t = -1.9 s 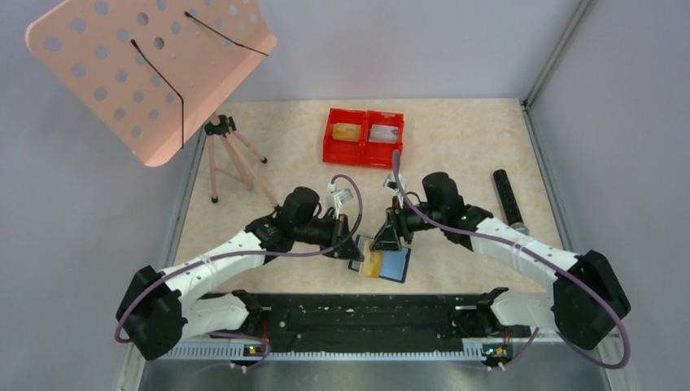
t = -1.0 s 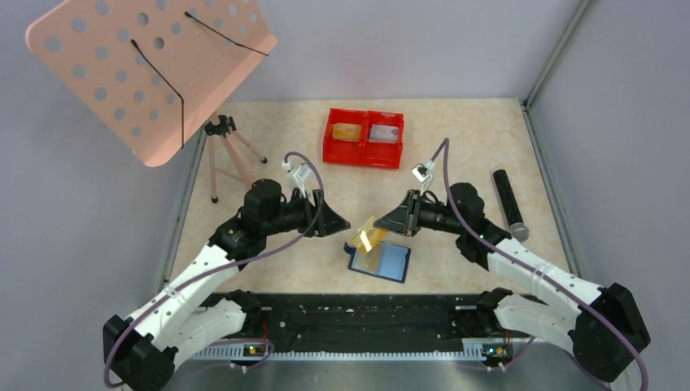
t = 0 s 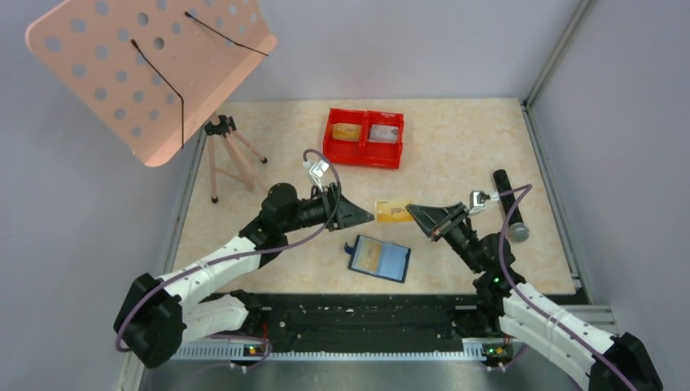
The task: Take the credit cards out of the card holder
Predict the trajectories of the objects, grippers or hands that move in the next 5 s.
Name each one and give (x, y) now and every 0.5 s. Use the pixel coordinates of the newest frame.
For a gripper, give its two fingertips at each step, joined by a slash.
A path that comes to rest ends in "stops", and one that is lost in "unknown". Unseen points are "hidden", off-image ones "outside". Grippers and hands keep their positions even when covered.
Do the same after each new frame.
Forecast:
gold credit card: (395, 212) (398, 211) (401, 211) (392, 199) (381, 185) (355, 161) (347, 141) (346, 135) (346, 134) stops
robot's left gripper: (368, 217)/(373, 215) (376, 217)/(381, 215) (378, 215)/(383, 212) (386, 215)/(388, 213) (372, 192)/(372, 192) (349, 161)/(349, 161) (343, 142)/(343, 142) (339, 140)/(339, 140) (342, 135)/(342, 135) stops
robot's right gripper: (408, 205)/(408, 205) (413, 207)/(413, 207) (415, 207)/(415, 207) (415, 207)/(415, 207) (412, 204)/(415, 211) (405, 216)/(417, 218) (407, 223)/(422, 224) (404, 222)/(419, 222) stops

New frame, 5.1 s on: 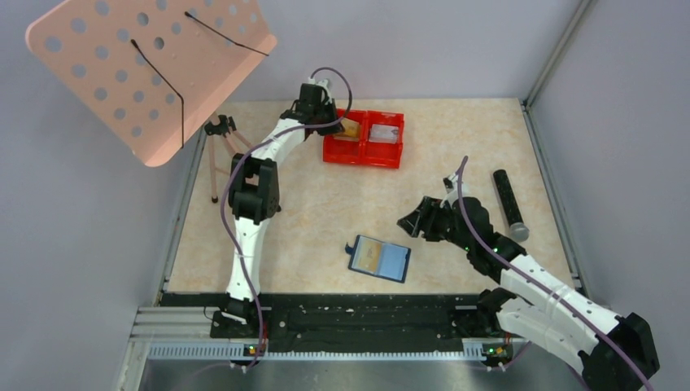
robot's left gripper: (342, 130)/(342, 130) (341, 129)/(344, 129) (338, 126)/(343, 125) (338, 125)/(343, 124) (337, 123)/(344, 121) (336, 119)/(344, 117) (333, 141)/(342, 138) (344, 210)/(354, 210) (344, 246)/(354, 246) (355, 257)/(361, 257) (364, 258)/(364, 258)
robot's right gripper: (399, 221)/(414, 222) (397, 219)/(412, 221) (397, 218)/(412, 220) (396, 219)/(411, 220) (397, 217)/(412, 219) (398, 217)/(412, 218) (400, 218)/(415, 220) (405, 224)/(419, 226) (407, 231)/(420, 234) (407, 242)/(419, 245) (398, 251)/(410, 254)

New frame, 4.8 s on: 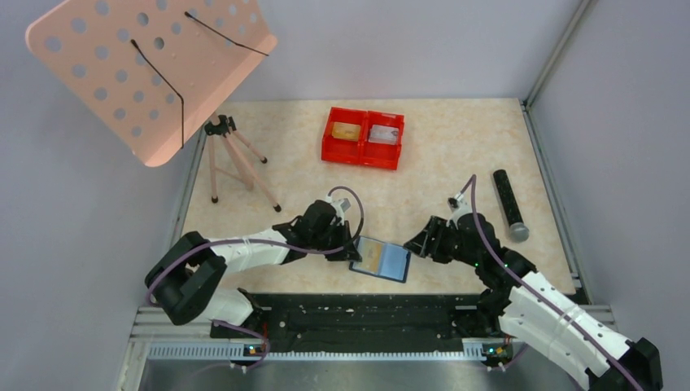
robot's left gripper: (361, 259)/(361, 259) (350, 253)/(358, 253) (342, 252)/(352, 253) (349, 251)/(358, 252) (352, 244)/(363, 246) (363, 241)/(368, 243) (364, 261)/(364, 261) (353, 259)/(361, 259) (357, 245)/(371, 248) (360, 250)/(360, 250) (357, 252)/(357, 252)
robot's right gripper: (405, 245)/(416, 248) (392, 256)/(405, 258) (391, 251)/(405, 253) (388, 249)/(401, 251) (387, 248)/(400, 250) (387, 247)/(400, 249) (389, 255)/(403, 258) (385, 253)/(399, 256) (380, 249)/(394, 248) (380, 249)/(394, 247) (373, 253)/(390, 253)

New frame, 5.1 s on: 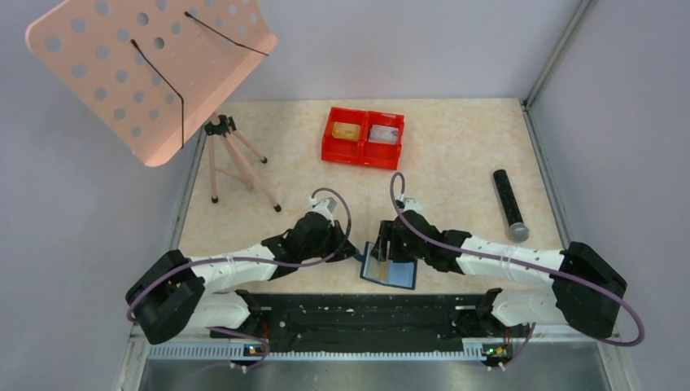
robot's right gripper: (372, 253)/(388, 253) (365, 260)/(382, 261) (366, 259)/(378, 259) (366, 258)/(382, 257) (366, 256)/(384, 256) (366, 259)/(383, 258) (358, 261)/(377, 260) (357, 262)/(375, 261) (363, 260)/(382, 259) (364, 263)/(384, 261) (364, 267)/(383, 264)

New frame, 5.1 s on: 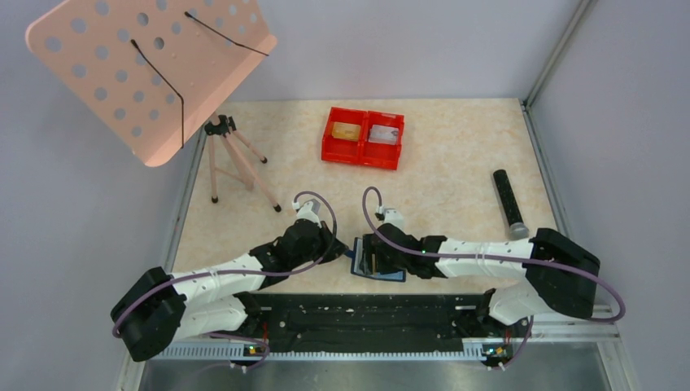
robot's right gripper: (361, 266)/(380, 264) (357, 265)/(376, 263) (357, 266)/(377, 264) (362, 265)/(381, 263) (377, 260)/(396, 259) (367, 258)/(387, 253) (358, 264)/(378, 257) (359, 262)/(377, 256) (365, 260)/(382, 254) (383, 257)/(400, 252) (386, 247)/(401, 245)

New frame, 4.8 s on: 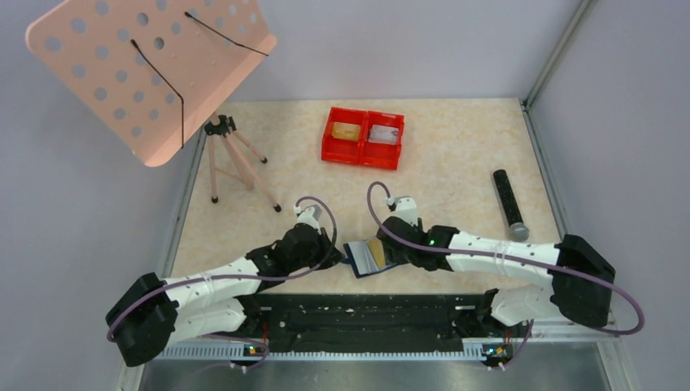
robot's left gripper: (343, 256)/(343, 256) (344, 237)/(352, 237) (369, 243)/(374, 243) (372, 253)/(376, 252) (369, 254)/(376, 253) (371, 251)/(378, 250) (372, 253)/(378, 251) (374, 254)/(378, 253) (376, 256)/(379, 255) (381, 251)/(381, 251) (381, 251)/(381, 251)
robot's right gripper: (388, 252)/(406, 248) (377, 254)/(388, 252) (381, 246)/(388, 246) (383, 243)/(388, 243) (386, 249)/(390, 250) (387, 249)/(391, 249) (388, 249)/(391, 250) (387, 249)/(391, 250) (388, 250)/(391, 250) (391, 251)/(394, 252) (395, 252)/(399, 253)

